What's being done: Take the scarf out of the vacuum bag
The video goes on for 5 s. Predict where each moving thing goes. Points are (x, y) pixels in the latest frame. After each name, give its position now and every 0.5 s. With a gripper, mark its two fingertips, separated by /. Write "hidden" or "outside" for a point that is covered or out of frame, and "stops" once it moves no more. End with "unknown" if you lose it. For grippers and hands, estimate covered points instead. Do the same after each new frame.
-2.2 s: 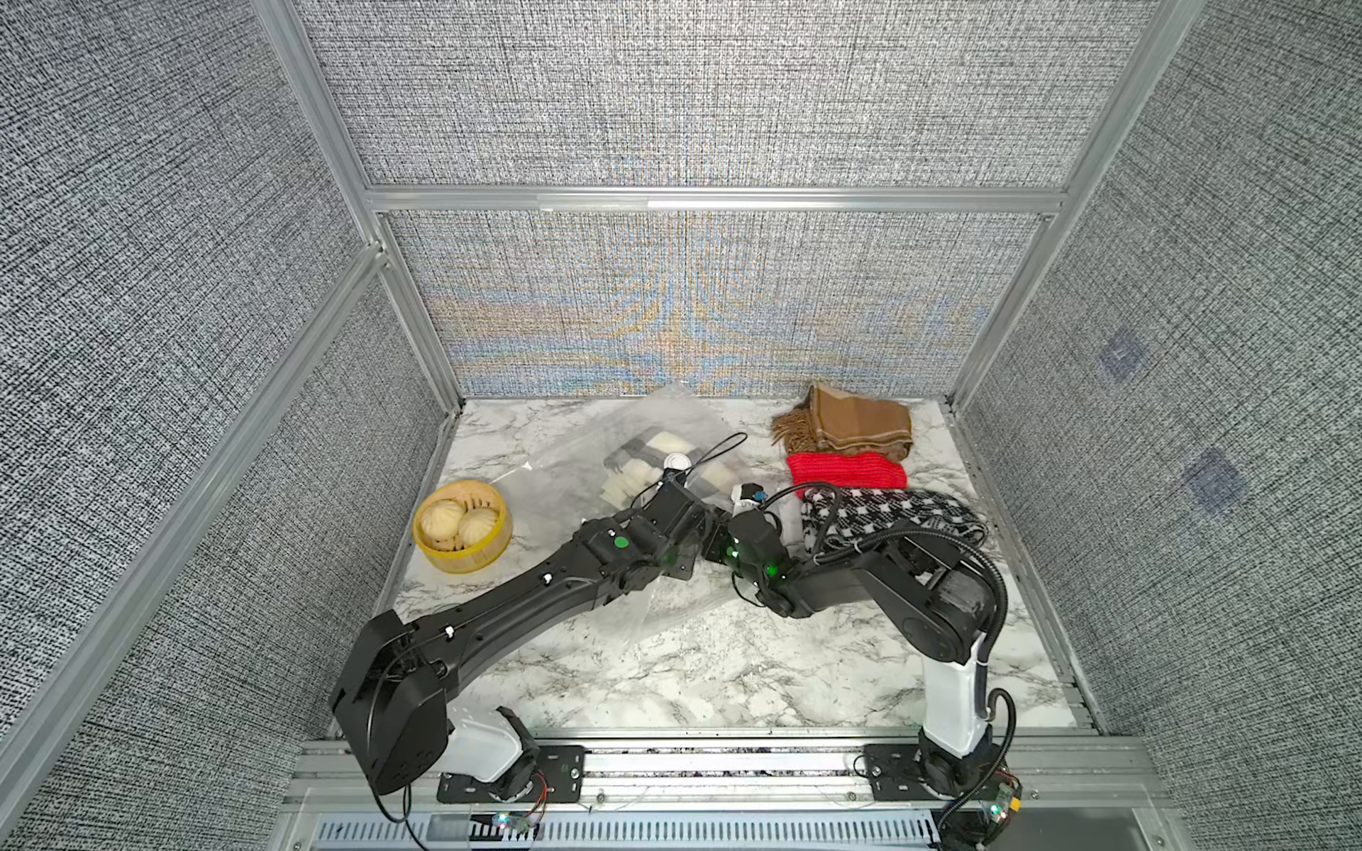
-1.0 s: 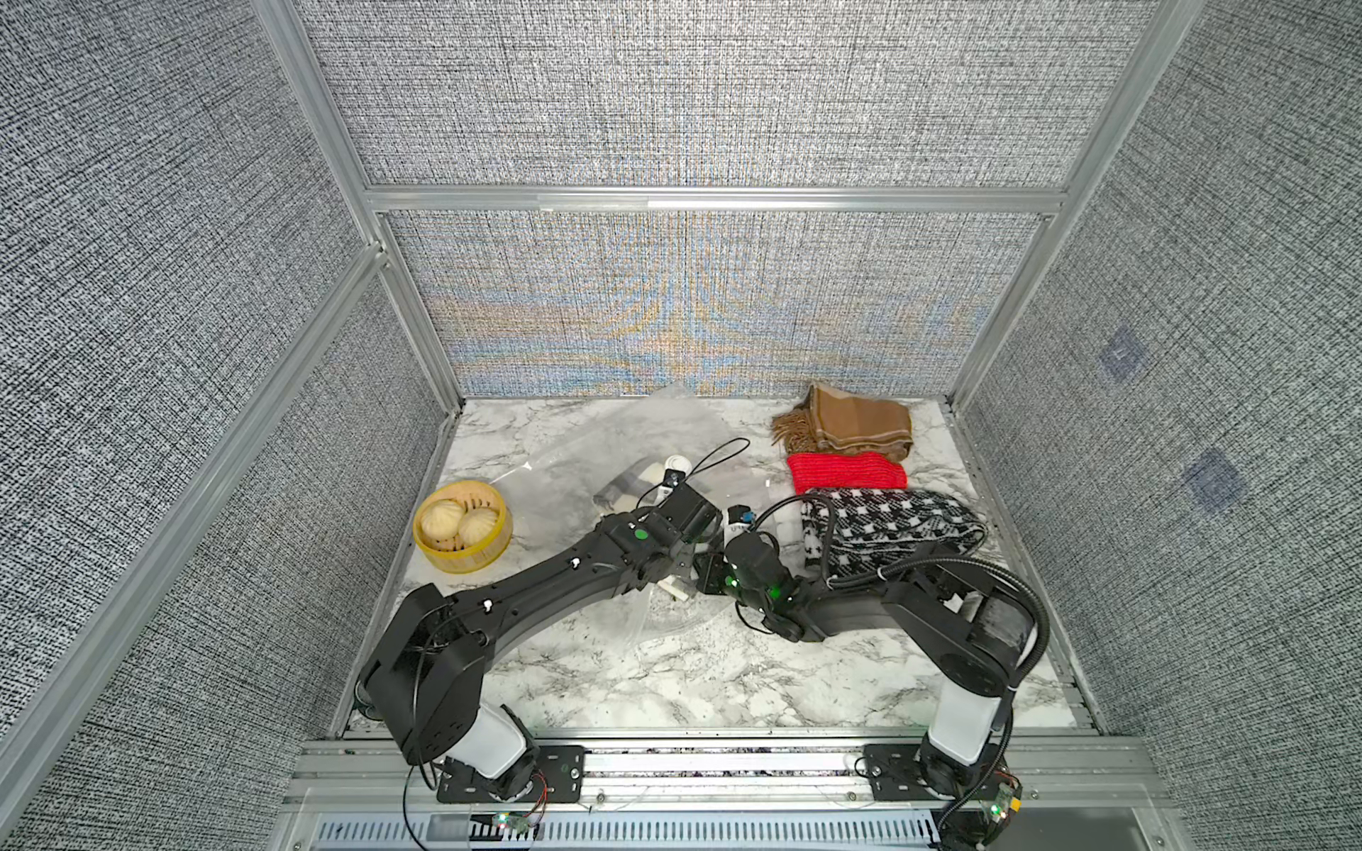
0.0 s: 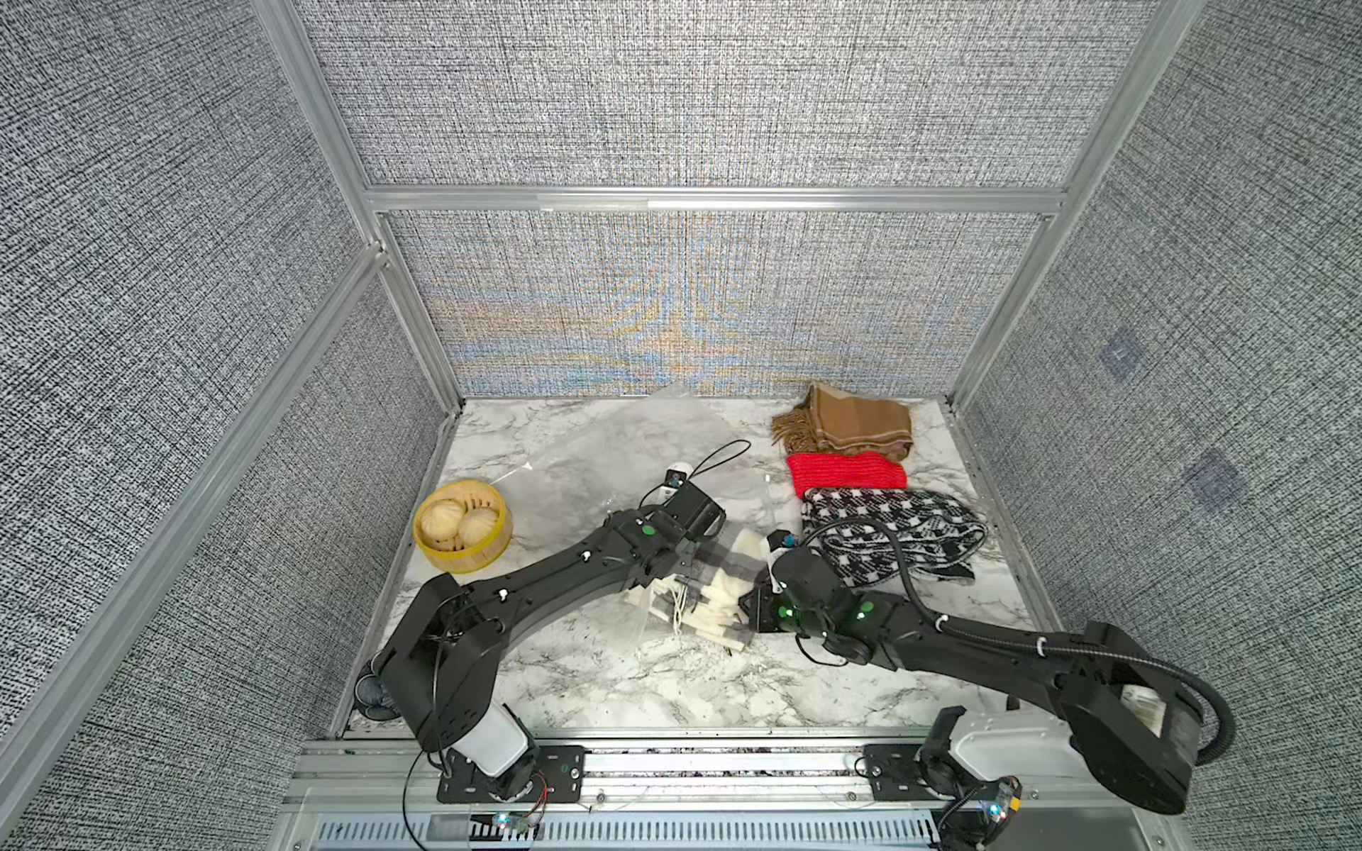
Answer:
cream and grey plaid scarf: (707, 583) (735, 604) (767, 618) (801, 624) (823, 620) (838, 624) (843, 628) (854, 632) (876, 636) (896, 640) (898, 640)
robot's right gripper: (740, 603)/(743, 603) (779, 629)/(783, 629) (826, 647)/(830, 647) (873, 644)/(878, 644) (893, 636)/(898, 637) (873, 603)/(923, 610) (766, 588)/(814, 580) (775, 633)/(815, 624) (804, 652)/(842, 646) (826, 651)/(864, 648) (800, 627)/(854, 621)

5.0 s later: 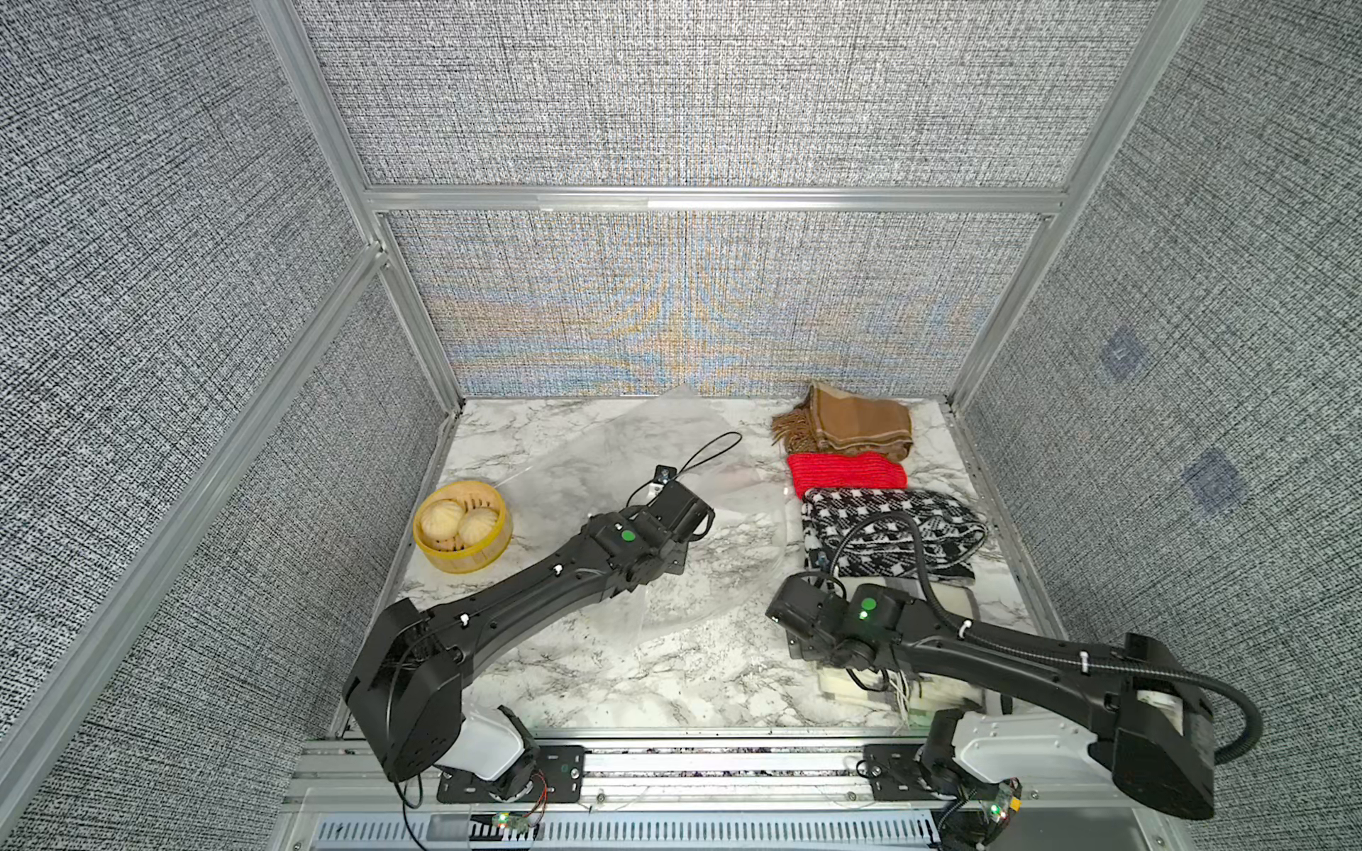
clear plastic vacuum bag: (647, 513) (643, 513) (639, 516) (641, 519) (655, 523) (669, 533) stops
robot's left gripper: (657, 538)/(658, 538) (661, 538)/(661, 538) (662, 541)/(663, 541) (669, 542)/(695, 548) (712, 560)/(735, 569) (729, 575)/(752, 588) (729, 580)/(752, 593) (698, 567)/(729, 580) (702, 548)/(737, 561) (716, 490)/(746, 495) (712, 486)/(739, 489)
robot's right gripper: (800, 627)/(854, 621) (774, 553)/(823, 552) (751, 508)/(775, 509) (732, 482)/(752, 482) (734, 510)/(761, 508) (815, 525)/(849, 530) (798, 487)/(803, 488) (747, 472)/(748, 472) (794, 516)/(800, 518) stops

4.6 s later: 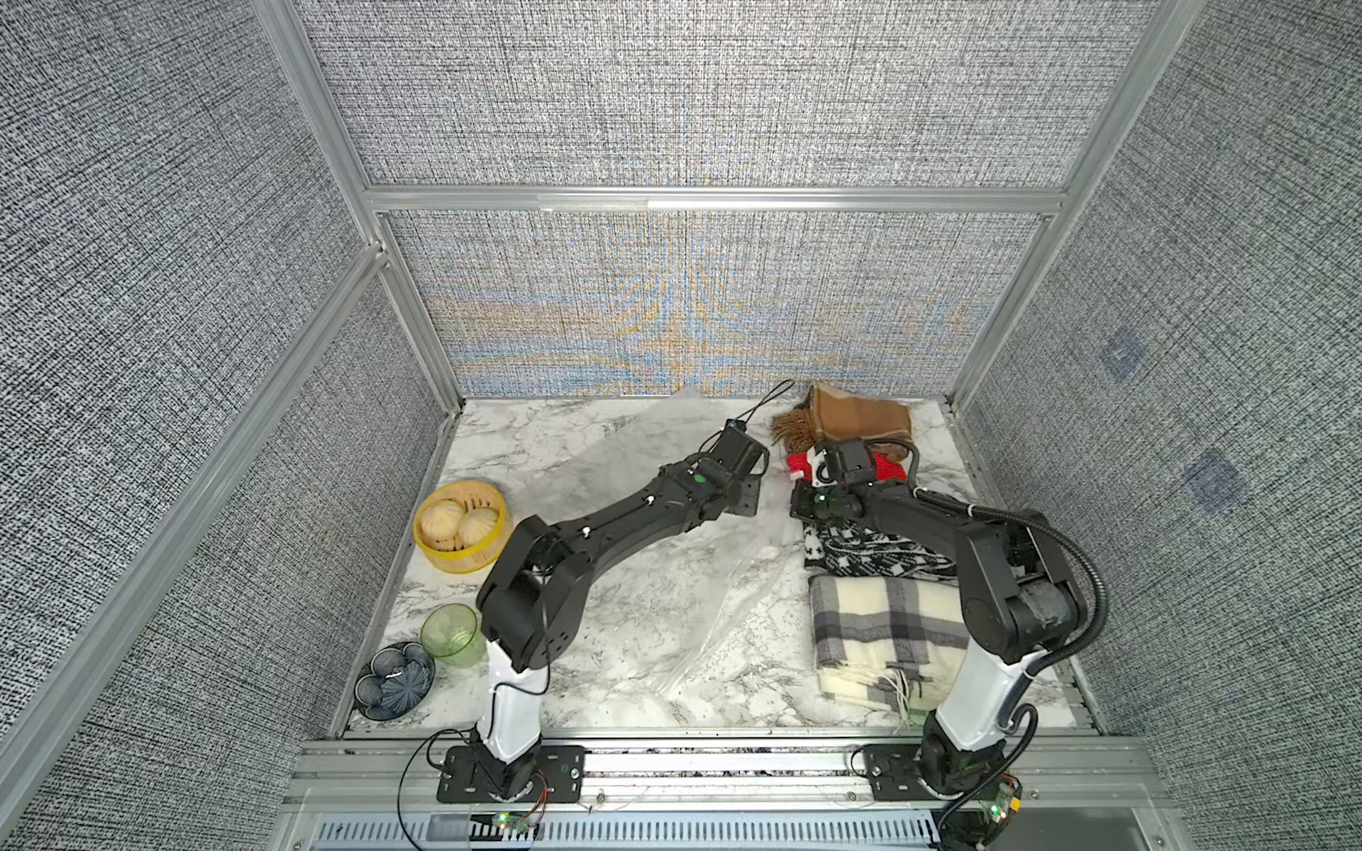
clear plastic vacuum bag: (670, 536) (670, 535) (670, 534) (668, 534) (668, 534) (667, 534) (667, 534) (659, 530) (644, 522) stops
robot's left gripper: (721, 485)/(751, 490) (708, 487)/(734, 490) (697, 480)/(718, 482) (674, 475)/(695, 475) (663, 450)/(688, 449) (680, 510)/(706, 509) (735, 563)/(761, 568) (703, 539)/(728, 539) (694, 533)/(720, 533) (707, 494)/(734, 494) (730, 475)/(754, 476)
robot's right gripper: (786, 504)/(792, 506) (802, 517)/(803, 517) (813, 524)/(814, 524) (814, 537)/(815, 538) (792, 513)/(813, 515) (730, 517)/(750, 517) (779, 552)/(799, 554) (743, 506)/(757, 507) (763, 474)/(778, 477) (752, 481)/(760, 483) (760, 496)/(767, 498)

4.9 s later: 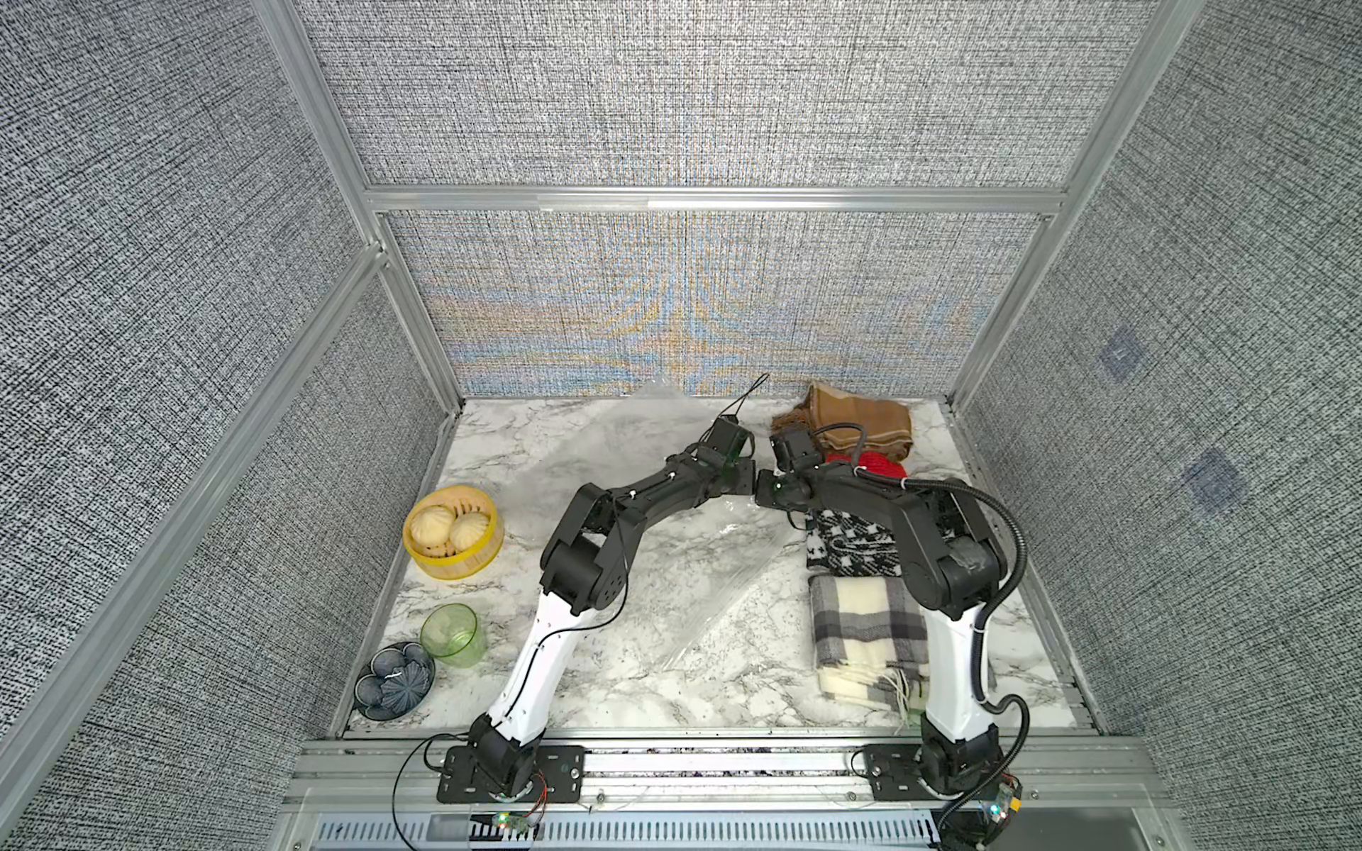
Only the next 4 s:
robot's left gripper: (731, 475)/(754, 476) (711, 473)/(734, 472) (707, 468)/(729, 465) (701, 466)/(723, 462) (692, 441)/(721, 437) (610, 428)/(666, 429) (499, 493)/(557, 491) (485, 518)/(540, 510) (498, 516)/(551, 509)
robot's right gripper: (760, 494)/(767, 495) (765, 480)/(771, 481) (760, 467)/(767, 468) (772, 485)/(777, 485) (765, 460)/(777, 461) (804, 432)/(855, 439) (879, 499)/(936, 503) (862, 524)/(916, 525) (866, 512)/(919, 516)

